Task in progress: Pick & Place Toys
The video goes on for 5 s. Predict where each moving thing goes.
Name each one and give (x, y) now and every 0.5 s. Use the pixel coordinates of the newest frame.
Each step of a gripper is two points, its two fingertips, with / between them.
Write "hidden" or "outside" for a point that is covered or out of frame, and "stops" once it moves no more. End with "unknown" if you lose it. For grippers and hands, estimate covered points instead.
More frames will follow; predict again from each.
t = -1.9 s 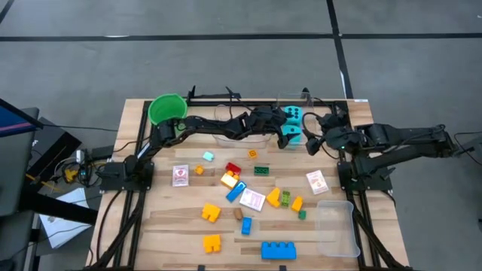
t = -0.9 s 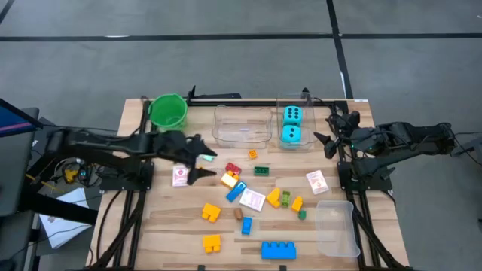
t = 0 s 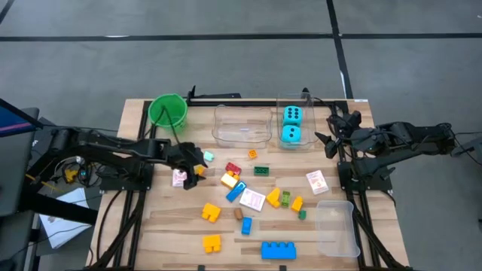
small orange block: (199, 170) (199, 170) (199, 170) (200, 170) (200, 170) (212, 164) (218, 125) (226, 117) (228, 125) (228, 134) (228, 136)
robot's left gripper: (205, 164)/(206, 178) (202, 164)/(205, 178) (197, 165)/(200, 178) (200, 164)/(202, 175) (200, 166)/(202, 172) (212, 163)/(214, 170) (222, 118)/(226, 126) (228, 112)/(233, 119) (228, 112)/(234, 119) (228, 112)/(233, 119) (214, 142)/(216, 150)

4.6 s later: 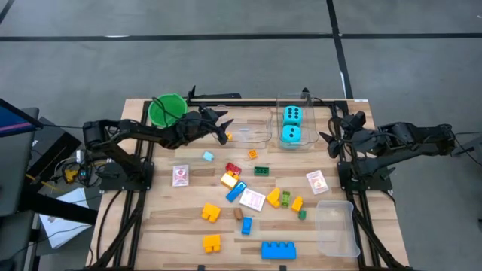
light blue block: (208, 156) (208, 156) (208, 156) (208, 156) (208, 156) (208, 156) (207, 154) (212, 151) (225, 143) (229, 133) (231, 123)
robot's left gripper: (228, 113)/(233, 120) (211, 147)/(212, 154) (207, 151)/(209, 157) (206, 149)/(209, 157) (211, 146)/(216, 159) (206, 148)/(214, 160) (206, 150)/(212, 157) (209, 153)/(213, 159) (226, 144)/(227, 152) (234, 124)/(238, 132) (232, 120)/(237, 128)

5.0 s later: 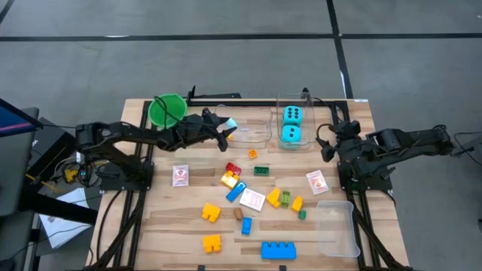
pink playing card box: (180, 175) (180, 175) (180, 175) (180, 175) (180, 175) (180, 175) (184, 175) (191, 174) (195, 175) (194, 179) (195, 173)
robot's left gripper: (232, 120)/(237, 128) (230, 119)/(235, 127) (230, 122)/(235, 129) (225, 121)/(231, 128) (225, 120)/(230, 127) (217, 138)/(220, 147) (187, 168)/(193, 173) (192, 172)/(196, 175) (206, 164)/(209, 168) (198, 173)/(207, 178) (199, 167)/(205, 175)

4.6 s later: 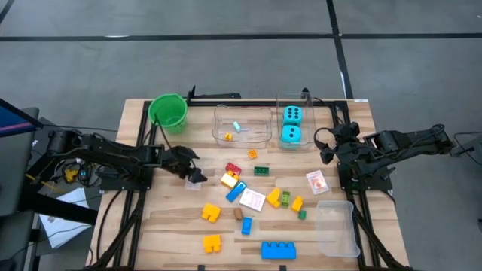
pink playing card box: (194, 179) (196, 172) (198, 165) stops
robot's left gripper: (197, 177)/(206, 181) (200, 164)/(206, 172) (205, 152)/(211, 161) (193, 163)/(202, 169) (191, 161)/(202, 168) (192, 160)/(203, 166) (195, 158)/(205, 162) (194, 160)/(205, 164) (193, 161)/(204, 165) stops

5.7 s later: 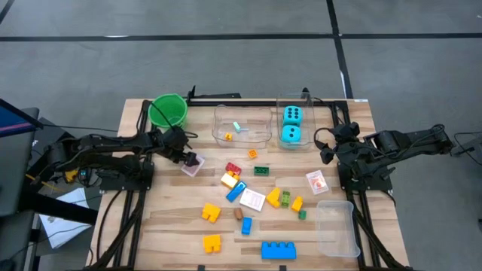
pink playing card box: (193, 165) (194, 165) (194, 166) (195, 166) (195, 166) (196, 166) (198, 167) (198, 168) (201, 164) (214, 167) (228, 173)
robot's left gripper: (186, 162)/(197, 165) (187, 161)/(198, 165) (190, 161)/(201, 166) (190, 160)/(202, 171) (192, 158)/(205, 169) (192, 157)/(205, 168) (192, 160)/(204, 171) (191, 164)/(201, 174) (196, 160)/(204, 169) (222, 158)/(226, 168) (240, 172)/(237, 181)
robot's right gripper: (316, 141)/(327, 130) (316, 141)/(327, 130) (316, 141)/(327, 130) (315, 141)/(327, 130) (316, 142)/(327, 131) (316, 142)/(327, 131) (316, 142)/(327, 131) (316, 142)/(327, 131) (316, 142)/(327, 131) (314, 142)/(326, 131) (288, 159)/(293, 142)

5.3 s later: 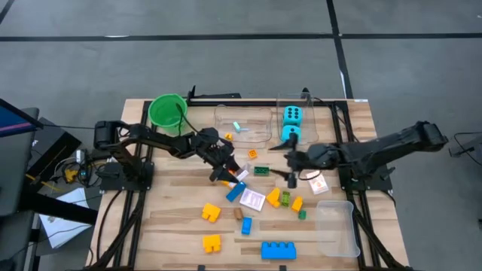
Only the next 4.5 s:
pink playing card box: (237, 176) (237, 177) (234, 179) (235, 181) (244, 182) (264, 187) (286, 196) (314, 212) (342, 223) (350, 233)
robot's left gripper: (242, 174)/(238, 183) (242, 177)/(236, 185) (240, 181)/(231, 188) (239, 181)/(231, 188) (233, 176)/(223, 181) (232, 139)/(222, 151) (229, 122)/(225, 137) (229, 124)/(225, 138) (230, 126)/(226, 140) (231, 129)/(227, 141)
robot's right gripper: (267, 169)/(268, 150) (247, 179)/(242, 160) (244, 189)/(235, 173) (240, 182)/(238, 179) (249, 182)/(248, 179) (267, 183)/(267, 180) (289, 194)/(290, 191) (317, 207)/(318, 205) (340, 221)/(341, 218) (341, 235)/(342, 232)

